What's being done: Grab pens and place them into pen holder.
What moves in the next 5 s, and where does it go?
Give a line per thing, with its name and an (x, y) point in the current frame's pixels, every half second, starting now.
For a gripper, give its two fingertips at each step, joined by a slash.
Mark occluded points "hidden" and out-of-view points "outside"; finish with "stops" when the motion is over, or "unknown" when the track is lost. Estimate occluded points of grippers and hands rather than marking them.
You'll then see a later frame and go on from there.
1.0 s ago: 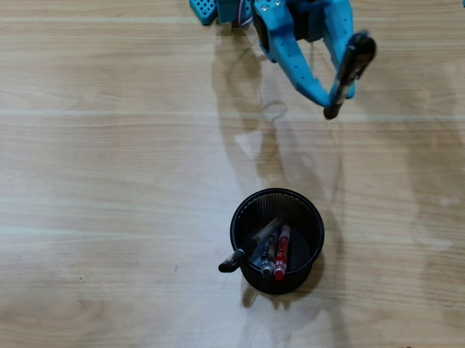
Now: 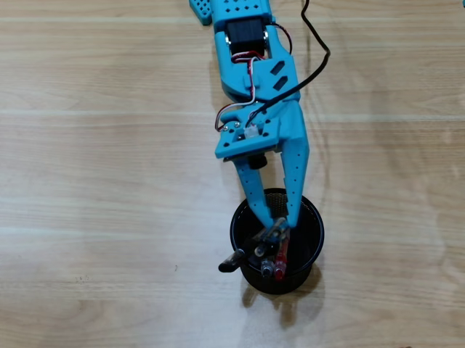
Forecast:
black pen: (270, 239) (260, 248) (258, 246) stops
red pen: (282, 253) (296, 250) stops
blue gripper: (272, 228)/(292, 226) (264, 233)/(291, 226) (277, 154)/(293, 152) (286, 107)/(294, 108) outside outside outside (245, 27)/(248, 27) (241, 47)/(244, 47) (236, 68)/(239, 68) (232, 85)/(235, 84)

